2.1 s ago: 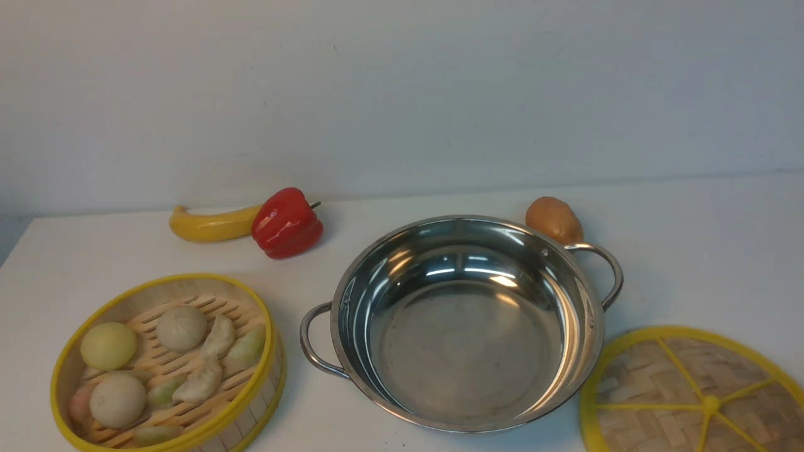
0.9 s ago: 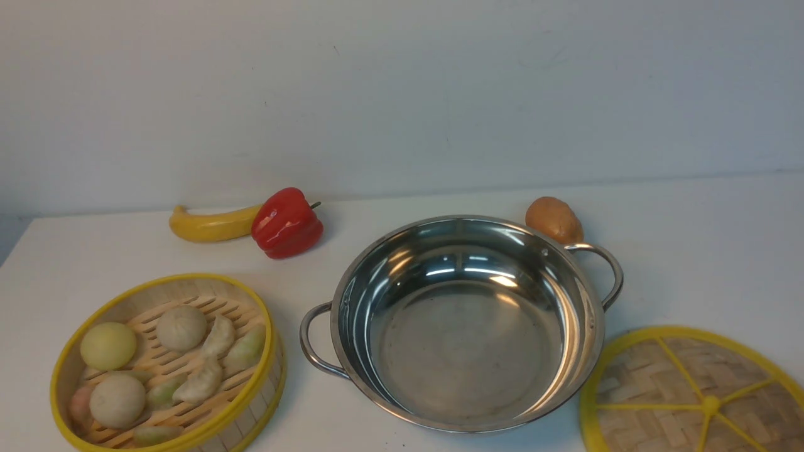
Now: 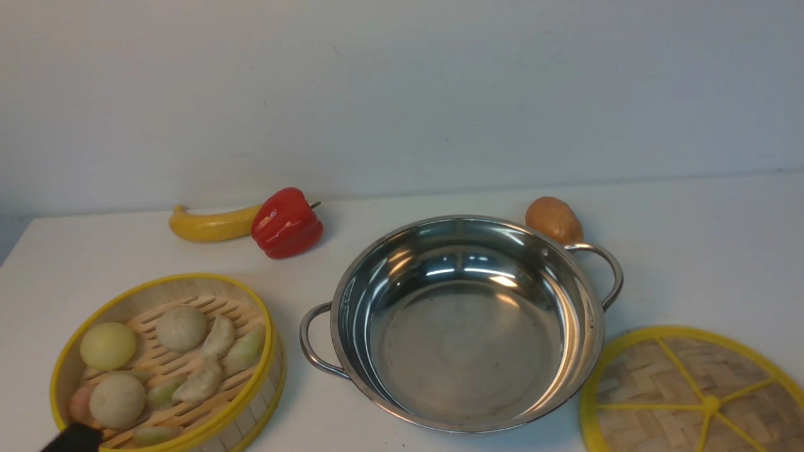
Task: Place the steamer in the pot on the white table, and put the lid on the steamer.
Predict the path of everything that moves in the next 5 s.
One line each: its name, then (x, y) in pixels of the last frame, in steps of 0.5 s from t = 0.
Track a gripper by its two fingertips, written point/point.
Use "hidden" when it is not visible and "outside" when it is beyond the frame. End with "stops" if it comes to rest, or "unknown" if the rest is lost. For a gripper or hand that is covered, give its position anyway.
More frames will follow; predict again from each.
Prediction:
bamboo steamer with dumplings: (168, 369) (168, 369) (168, 369) (168, 369) (168, 369) (168, 369) (168, 369) (168, 369) (168, 369) (165, 369) (136, 366)
robot's left gripper: (78, 450)/(76, 431) outside outside outside outside outside/(29, 262) outside/(32, 320) (25, 354)/(58, 347) (47, 369)/(78, 362) (66, 367)/(75, 365) (29, 382)/(36, 380)
robot's right gripper: outside outside outside (795, 442)/(802, 434) outside outside outside outside stops

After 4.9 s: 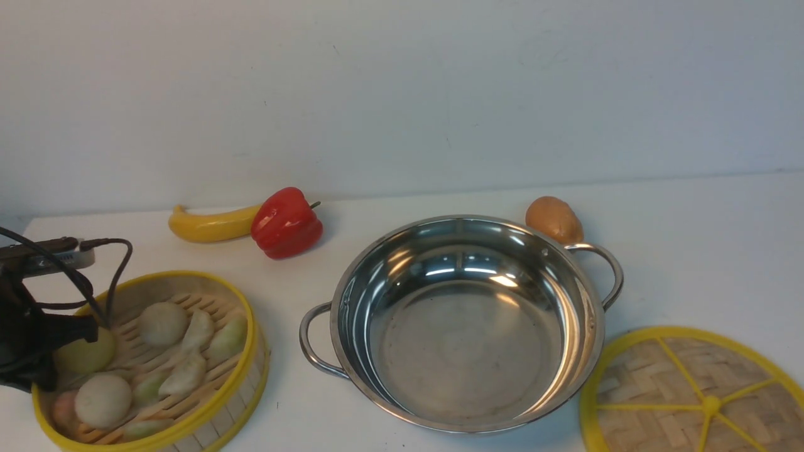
bamboo steamer with dumplings: (151, 368) (78, 358) (114, 275) (342, 256) (444, 283) (449, 299) (459, 311) (465, 321) stops
robot's left gripper: (48, 372)/(55, 370) outside outside (259, 208)/(266, 208) (358, 234)/(364, 235) (367, 244)/(373, 244) (390, 263)/(396, 264) (390, 276)/(395, 277) (391, 268)/(404, 270) (346, 132)/(375, 140) outside

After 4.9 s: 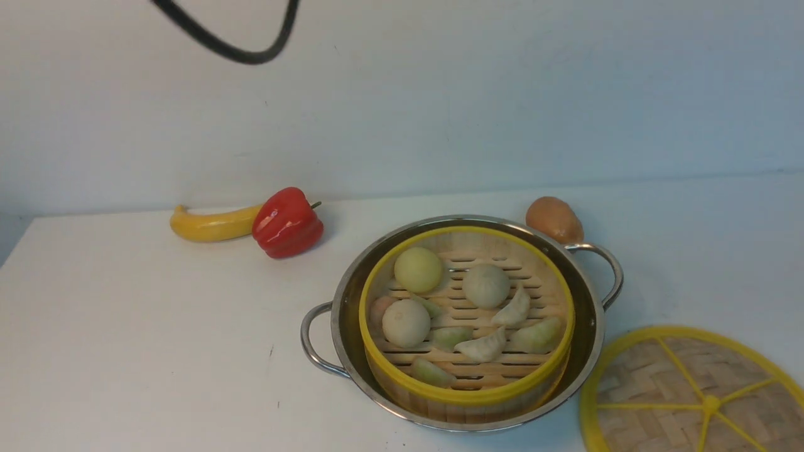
yellow-rimmed woven lid: (706, 416) (706, 416) (706, 416) (706, 416) (706, 416) (706, 416) (706, 416) (714, 417) (753, 424) (687, 383) (552, 309)
robot's left gripper: outside (60, 11)/(61, 11) (47, 310)/(49, 311) outside outside outside stops
robot's right gripper: outside (719, 84)/(736, 79) outside outside (768, 195)/(797, 193) (760, 365)/(789, 359) (711, 387)/(737, 381) (700, 398)/(726, 393) (718, 410)/(732, 406) (754, 285)/(771, 281) (527, 206)/(540, 202)

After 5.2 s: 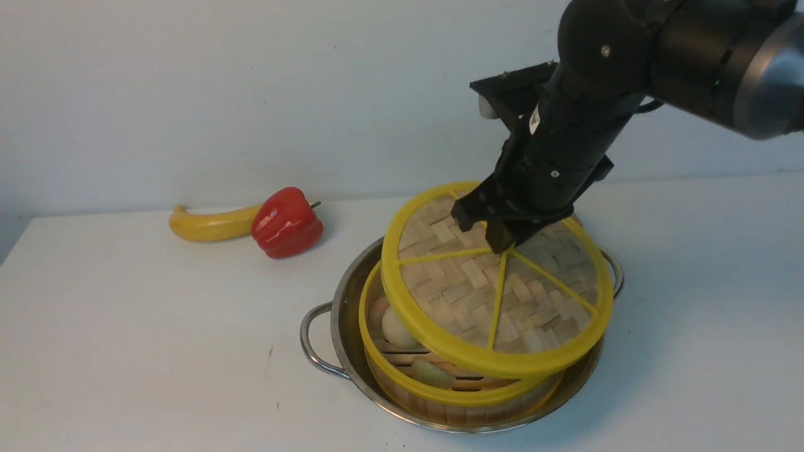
yellow-rimmed woven lid: (498, 280) (487, 300) (476, 311) (466, 307) (460, 302) (461, 301) (464, 306) stops
robot's right gripper: (497, 241)/(510, 236) (489, 271)/(501, 265) (474, 282)/(485, 276) (446, 269)/(457, 262) (443, 268)/(453, 262) (446, 262)/(457, 256) (461, 270)/(472, 263) (455, 275)/(466, 268) stops

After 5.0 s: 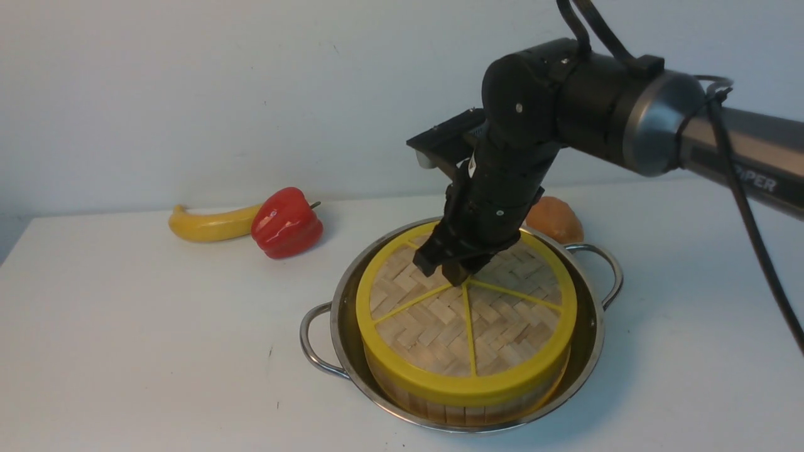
robot's right gripper: (452, 279)/(465, 270) (439, 184)/(483, 153) outside outside outside outside outside outside stops

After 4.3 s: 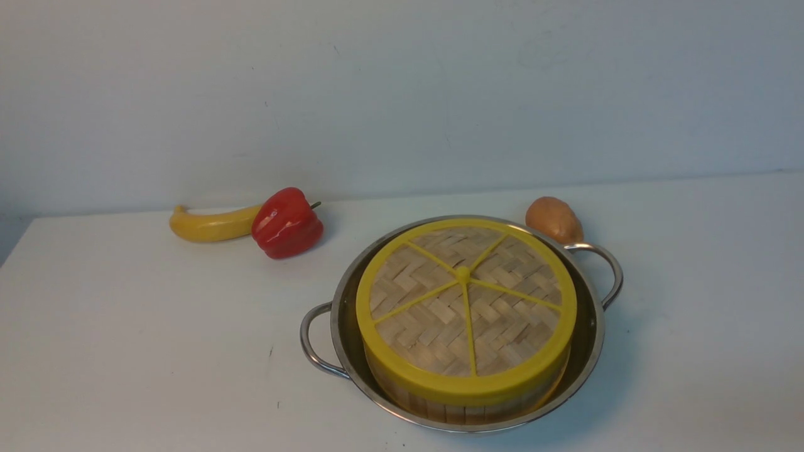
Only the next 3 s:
robot's left gripper: outside outside outside/(2, 427) outside/(22, 444) (1, 449)/(34, 444) stops

